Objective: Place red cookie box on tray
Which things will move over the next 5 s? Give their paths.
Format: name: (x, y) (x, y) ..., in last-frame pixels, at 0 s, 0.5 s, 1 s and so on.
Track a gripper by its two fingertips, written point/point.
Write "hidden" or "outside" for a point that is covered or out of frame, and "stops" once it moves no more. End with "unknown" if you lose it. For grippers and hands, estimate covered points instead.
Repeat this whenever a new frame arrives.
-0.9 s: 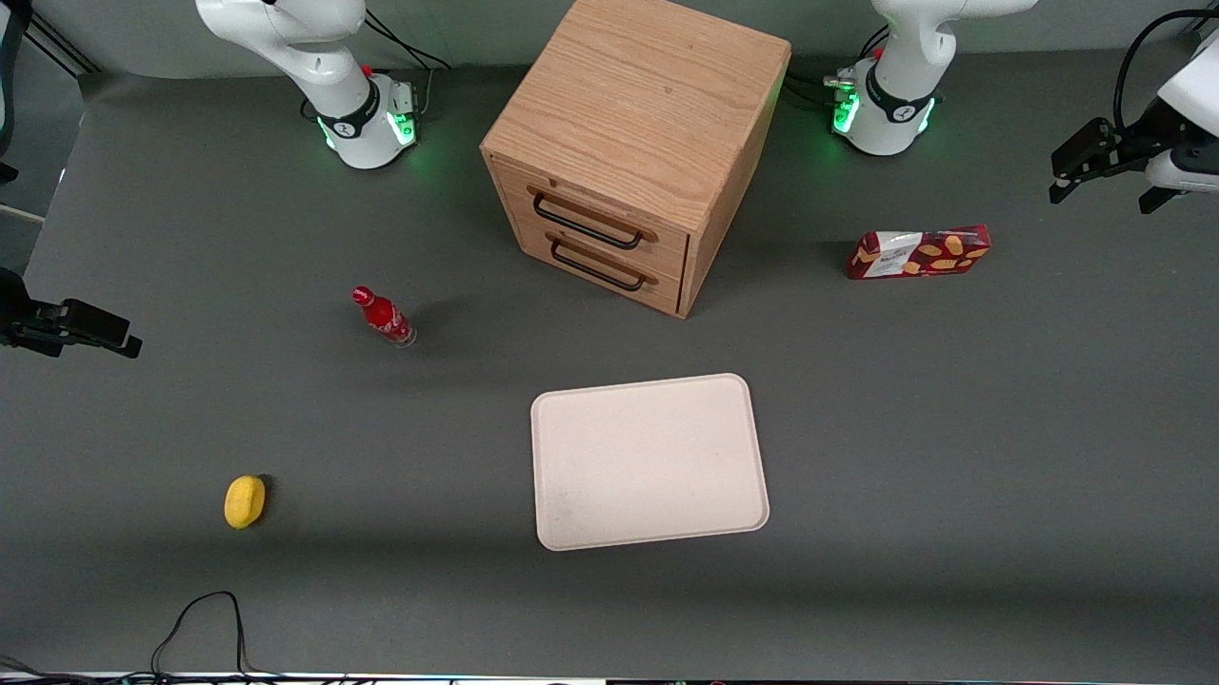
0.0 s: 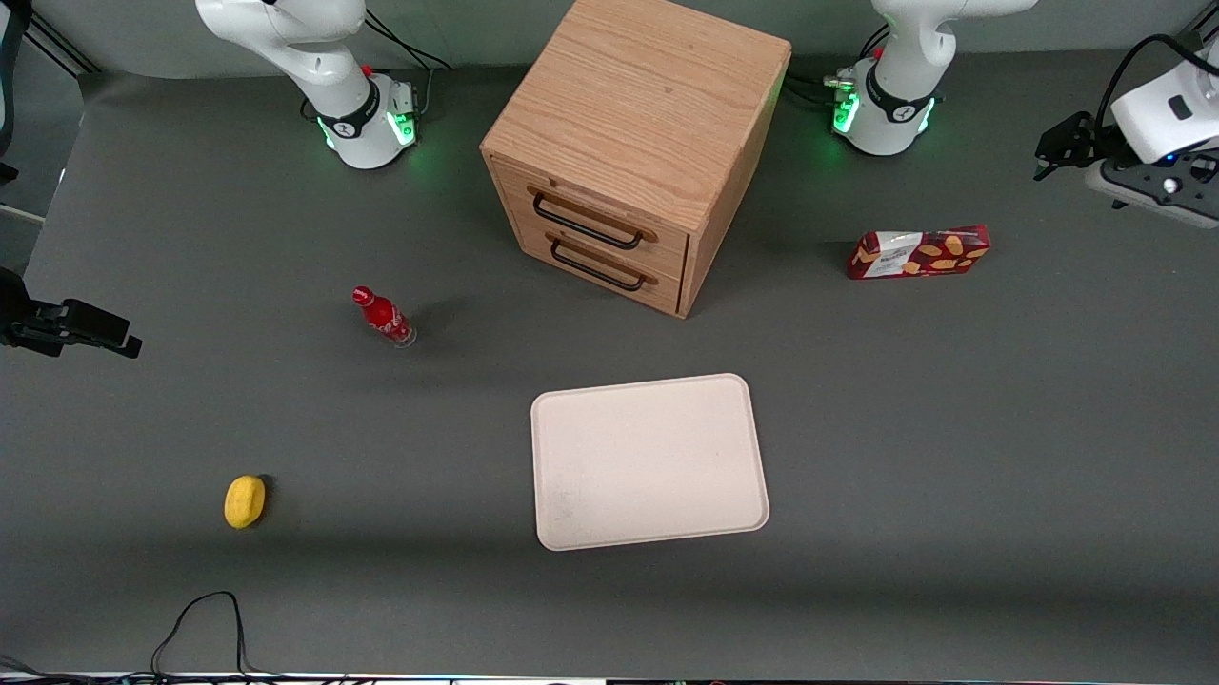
red cookie box: (920, 253) (920, 253) (920, 253) (920, 253) (921, 254) (942, 269) (964, 284) (991, 307) (927, 366) (824, 414) (758, 430)
right gripper: (1036, 177)/(1042, 158) (996, 209)/(996, 187) (957, 242)/(949, 215) (930, 262)/(920, 235) (923, 267)/(917, 242) (948, 278)/(937, 256) (973, 288)/(957, 270) (986, 303)/(983, 281) (913, 363)/(915, 345) (806, 420)/(807, 406) (735, 442)/(735, 429)

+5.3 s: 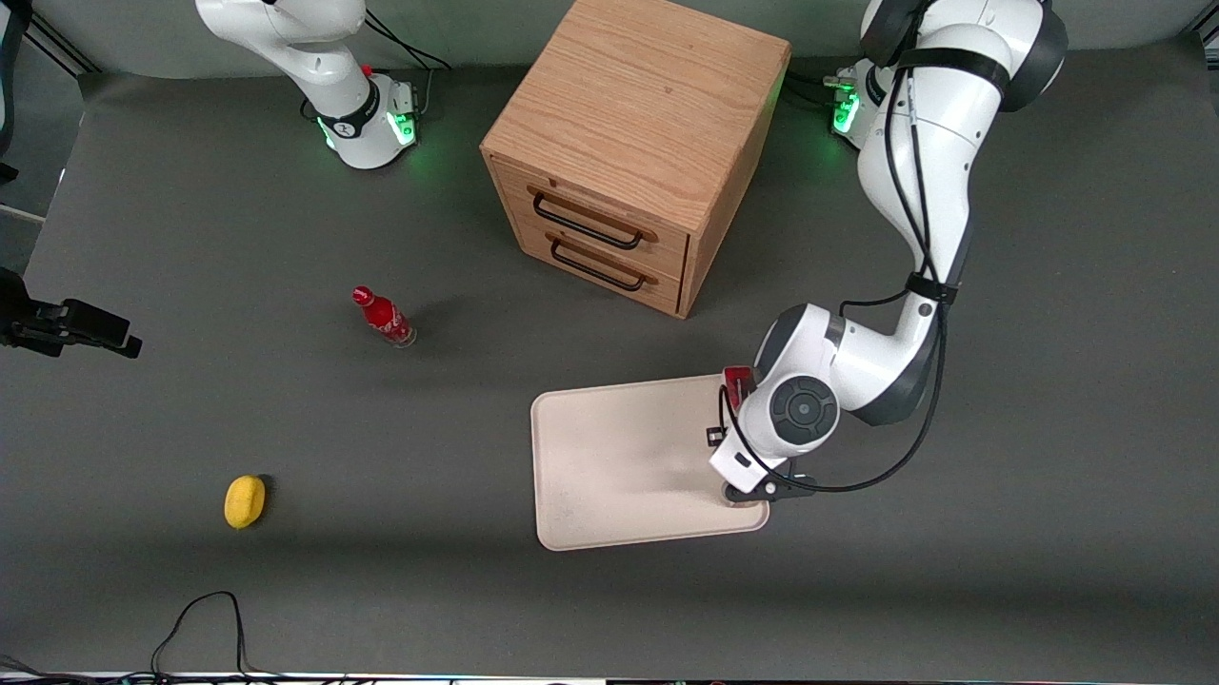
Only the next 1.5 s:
red cookie box: (739, 432) (736, 432) (733, 432) (697, 440)
right gripper: (712, 443)/(712, 432) (718, 448)/(718, 435) (727, 452)/(727, 437) (886, 407)/(881, 391)

